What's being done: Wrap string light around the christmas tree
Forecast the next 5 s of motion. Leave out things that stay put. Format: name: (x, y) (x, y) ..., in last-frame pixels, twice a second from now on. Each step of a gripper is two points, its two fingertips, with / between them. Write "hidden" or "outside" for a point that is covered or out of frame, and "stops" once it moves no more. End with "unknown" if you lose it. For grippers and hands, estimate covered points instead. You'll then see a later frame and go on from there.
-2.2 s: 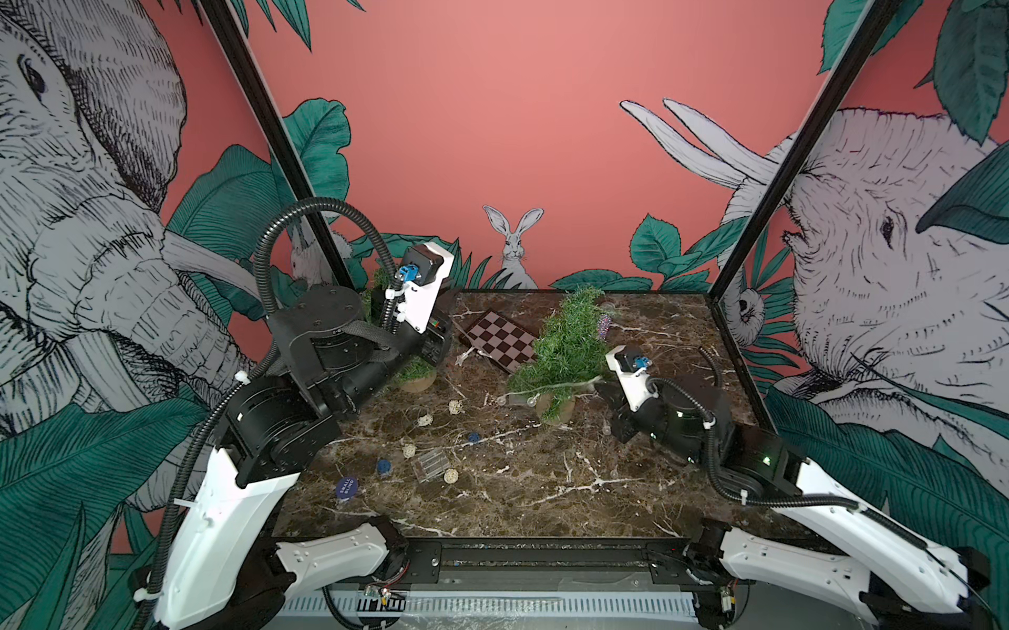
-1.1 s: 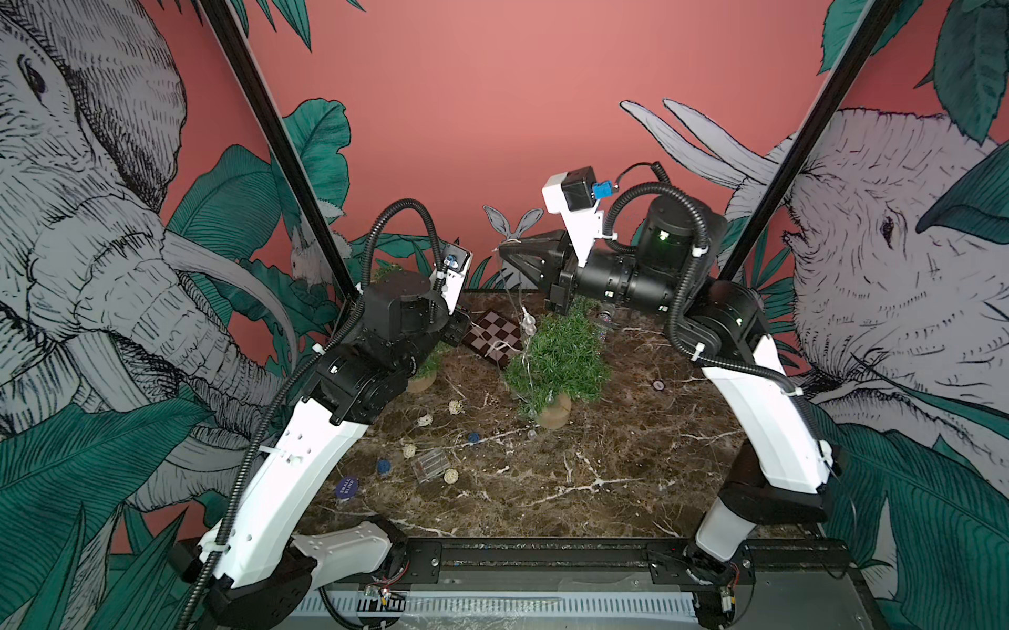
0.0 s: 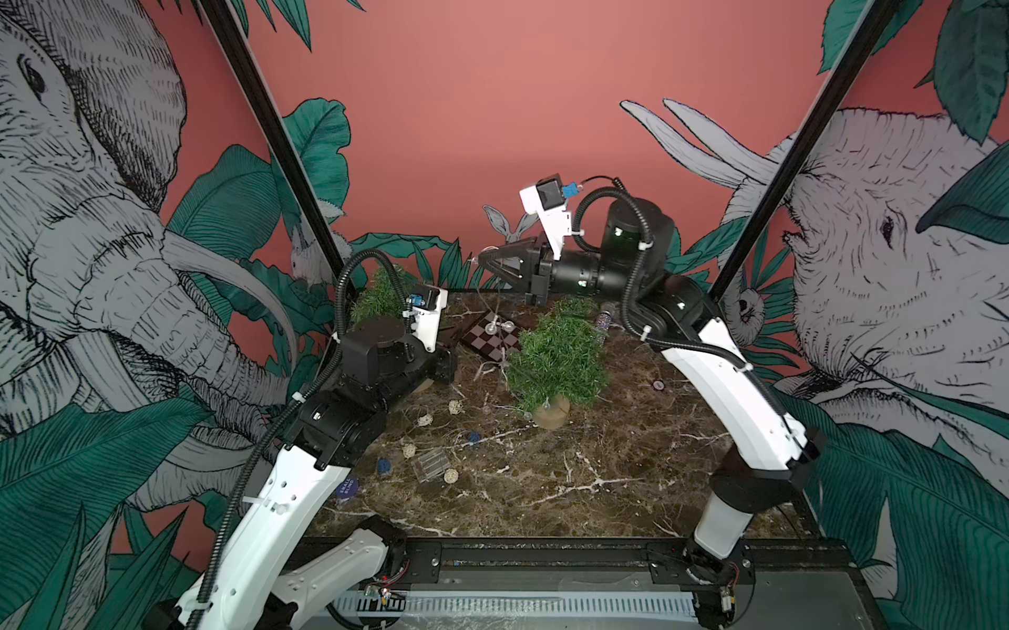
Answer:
string light with clear bulbs: (498, 334) (571, 383) (512, 372) (499, 369) (498, 344) (477, 311) (502, 267) (555, 256) (590, 273) (623, 299) (658, 328)
robot's left gripper: (454, 328)/(460, 329) (459, 328)/(464, 331) (432, 288)/(439, 291) (433, 204)/(441, 207) (439, 242)/(446, 244) (416, 274)/(423, 276) (476, 246)/(481, 248) (510, 243)/(530, 250) (497, 277)/(521, 287) (528, 305)/(552, 322) (609, 350)/(630, 381)
robot's right gripper: (481, 260)/(481, 260) (590, 299)/(591, 299) (548, 361)/(548, 360) (536, 333)/(536, 333) (503, 297)/(503, 297) (459, 254)/(459, 253) (516, 172)/(516, 172) (586, 146)/(586, 146) (635, 164)/(635, 164) (716, 180)/(716, 180) (712, 250)/(713, 250)

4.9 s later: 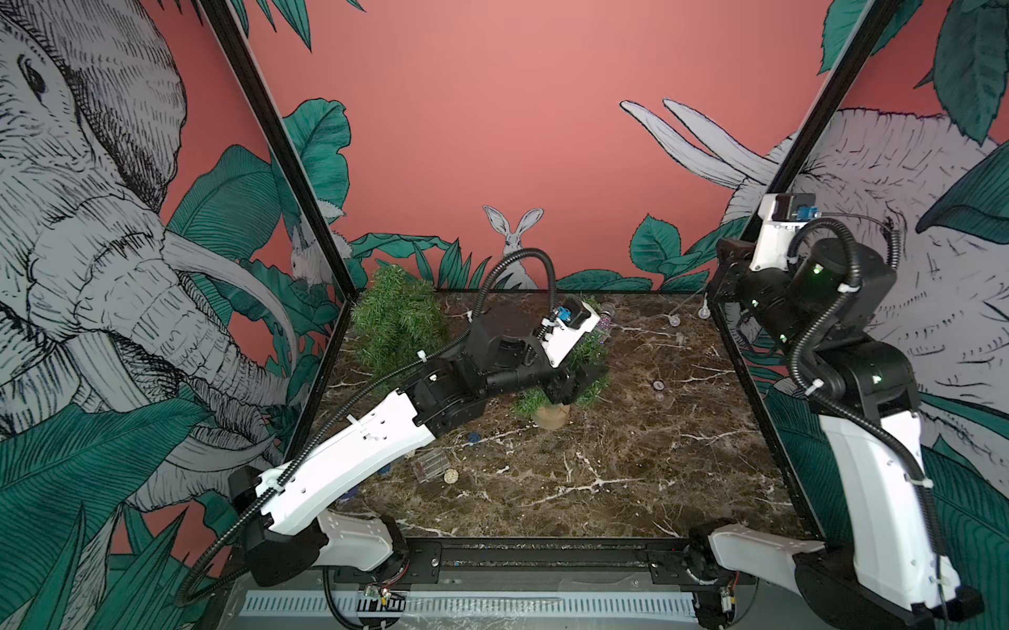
string light with clear bulbs: (654, 324) (667, 335) (643, 353) (598, 380) (553, 407) (519, 391) (531, 367) (539, 352) (548, 347) stops
robot's left gripper: (584, 339)/(606, 367) (650, 368)/(671, 396) (661, 378)/(662, 378) (626, 432)/(626, 432) (531, 407)/(531, 408) (465, 350)/(466, 351) (467, 271)/(467, 271) (504, 225)/(504, 225) (549, 211)/(549, 211) (566, 208)/(566, 209) (573, 214)/(573, 214)
robot's right gripper: (716, 241)/(716, 241) (707, 269)/(707, 269) (696, 280)/(696, 280) (657, 281)/(661, 282) (628, 318)/(654, 319) (619, 331)/(643, 331) (615, 274)/(633, 274) (591, 251)/(597, 250) (558, 257)/(571, 249) (544, 250)/(557, 239) (545, 235)/(548, 233)

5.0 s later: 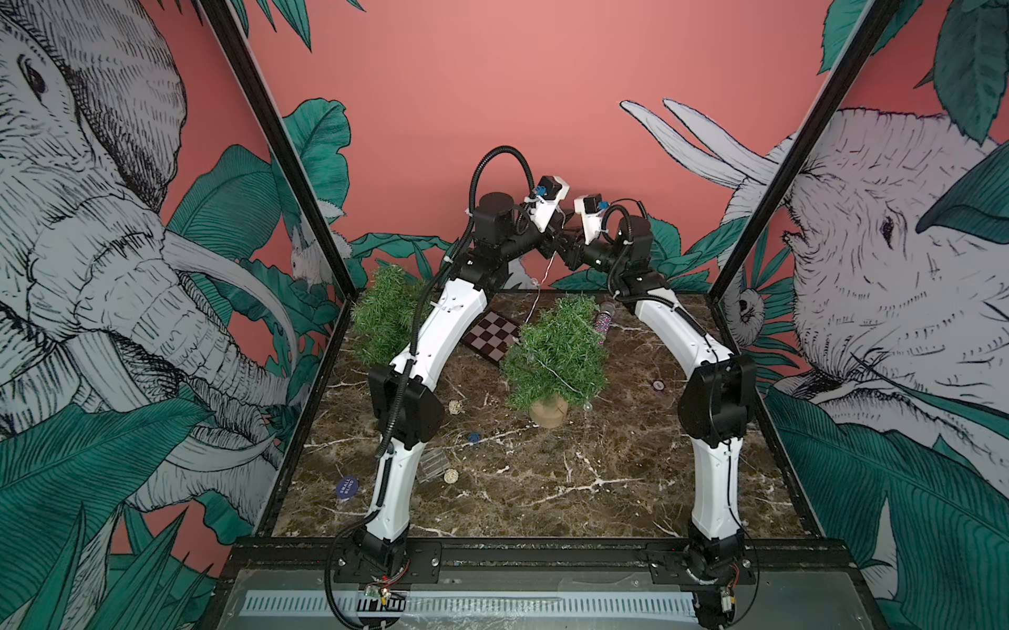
string light with clear bulbs: (552, 346) (563, 343) (568, 350) (564, 361) stops
robot's left gripper: (573, 214)/(573, 214) (551, 234)/(563, 244) (522, 252)/(536, 264) (529, 302)/(542, 316) (545, 347)/(558, 369) (568, 366)/(581, 388) (560, 368)/(561, 369) (524, 328)/(525, 329) (515, 311)/(516, 312) (488, 318)/(506, 324) (487, 370)/(508, 377)
robot's right gripper: (545, 235)/(548, 233) (600, 229)/(600, 229) (642, 256)/(642, 256) (638, 326)/(638, 326) (595, 371)/(595, 371) (552, 357)/(552, 357) (540, 349)/(540, 349) (537, 355)/(548, 350) (565, 345)/(578, 338) (564, 362)/(602, 344) (567, 388)/(594, 379)

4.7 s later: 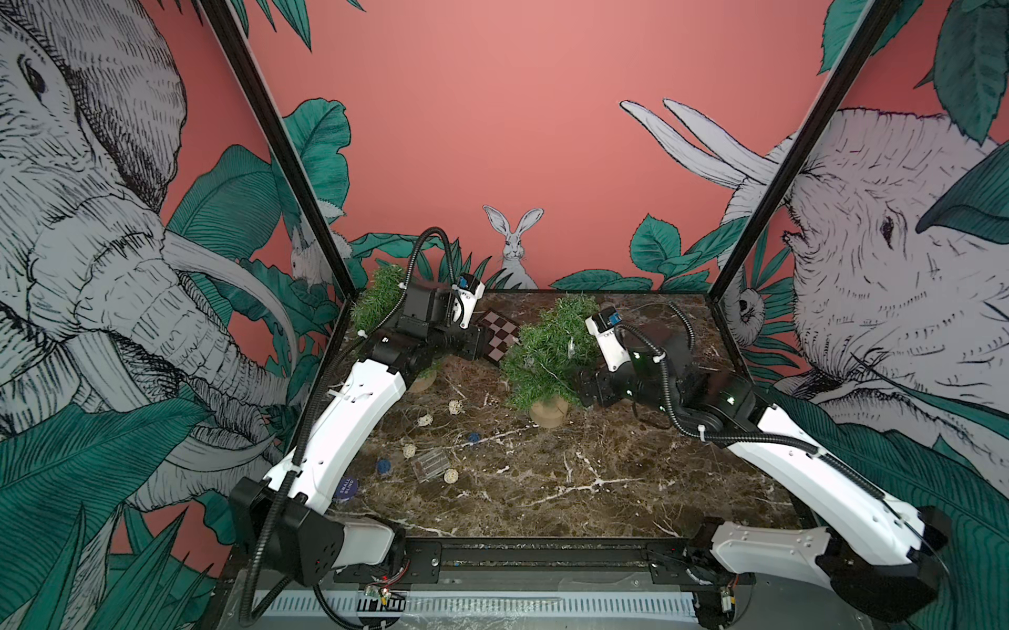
small christmas tree with burlap base: (552, 358) (553, 358) (554, 358) (560, 357) (586, 354) (613, 352) (636, 350) (646, 353) (656, 356) stops
string light with clear bulbs: (557, 362) (557, 362) (558, 361) (564, 360) (591, 356) (618, 353) (642, 350) (652, 352) (663, 354) stops
robot's left gripper: (474, 328)/(493, 334) (492, 375)/(512, 381) (491, 395)/(511, 398) (514, 400)/(530, 401) (539, 400)/(551, 400) (571, 395)/(582, 395) (604, 391)/(615, 392) (605, 391)/(617, 391) (617, 397)/(629, 397) (588, 403)/(611, 406) (510, 395)/(534, 398)
robot's right gripper: (566, 372)/(600, 356) (567, 387)/(592, 380) (567, 390)/(598, 385) (578, 383)/(600, 383) (586, 383)/(601, 384) (612, 375)/(628, 377) (648, 373)/(672, 377) (652, 379)/(692, 383) (693, 357)/(738, 363) (647, 317)/(666, 318) (528, 315)/(550, 309)

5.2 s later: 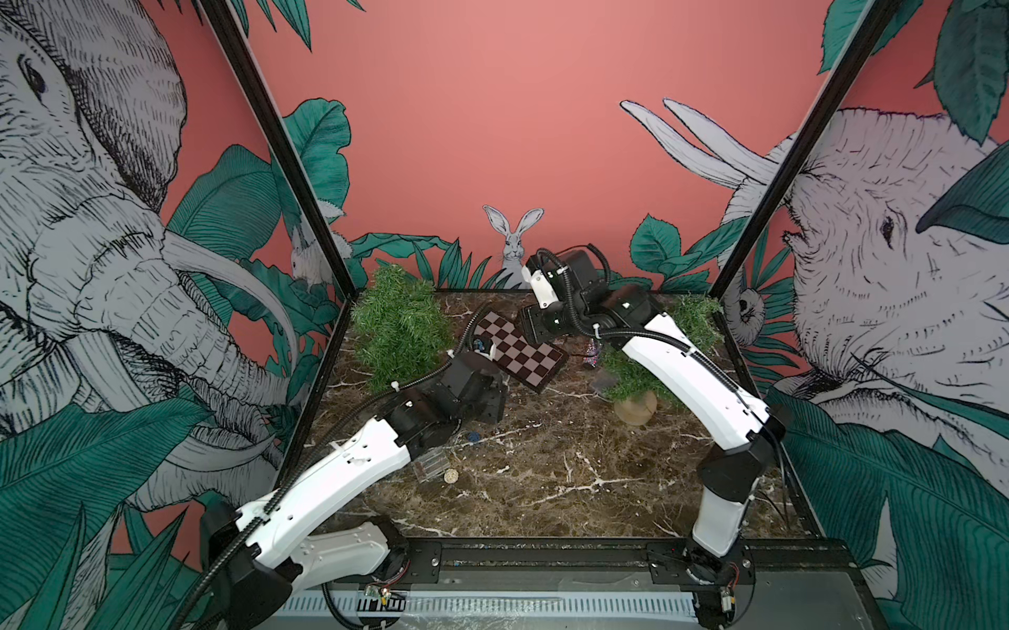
string light with woven balls and battery box: (432, 449) (432, 449) (432, 449) (432, 449) (432, 449) (432, 449) (432, 449) (435, 450) (445, 453) (456, 453) (448, 458)
folded chessboard: (512, 348) (512, 348) (512, 348) (512, 347) (512, 345) (528, 329) stops
robot's left gripper: (476, 385)/(502, 390) (375, 334)/(413, 335) (365, 310)/(404, 306) (361, 300)/(400, 298) (374, 293)/(406, 292) (386, 284)/(395, 284) (389, 283)/(397, 283) (384, 287)/(391, 287) stops
robot's right gripper: (514, 325)/(535, 319) (492, 377)/(511, 372) (484, 389)/(500, 385) (503, 352)/(519, 351) (485, 379)/(501, 379) (502, 364)/(519, 364) (446, 387)/(468, 384) (453, 405)/(470, 401) (507, 421)/(518, 416) (489, 423)/(511, 410) (426, 451)/(446, 436)

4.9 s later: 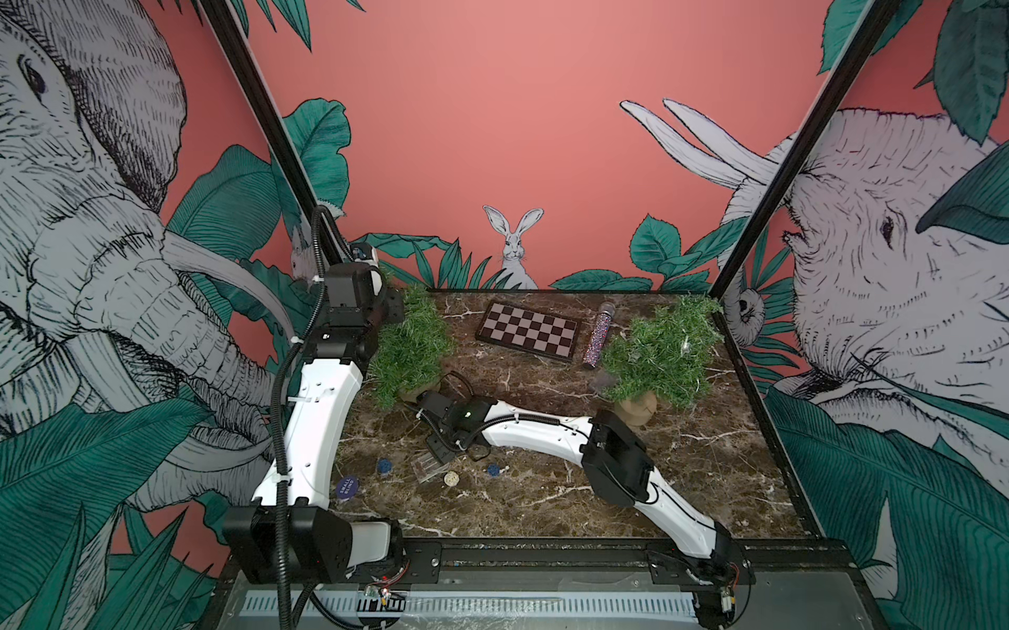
small christmas tree with burlap base: (405, 345) (414, 346) (423, 347) (435, 348) (449, 348) stops
string light with woven balls and battery box: (446, 457) (458, 465) (469, 474) (484, 477) (505, 472) (510, 469) (511, 468) (512, 466) (513, 460) (526, 445) (534, 430)
robot's left gripper: (380, 292)/(388, 291) (386, 292)/(393, 291) (391, 292)/(398, 291) (424, 292)/(431, 292) (440, 291)/(448, 292) (442, 293)/(453, 294) (437, 289)/(458, 291) (435, 287)/(458, 290) (416, 306)/(441, 312) (451, 381)/(469, 396) (524, 443)/(536, 464)
robot's right gripper: (434, 451)/(454, 436) (405, 457)/(425, 440) (425, 466)/(442, 446) (503, 461)/(518, 441) (524, 455)/(541, 433) (517, 419)/(539, 404) (515, 429)/(536, 413) (526, 425)/(533, 420) (545, 384)/(552, 381) (576, 319)/(583, 315) (585, 286)/(592, 283)

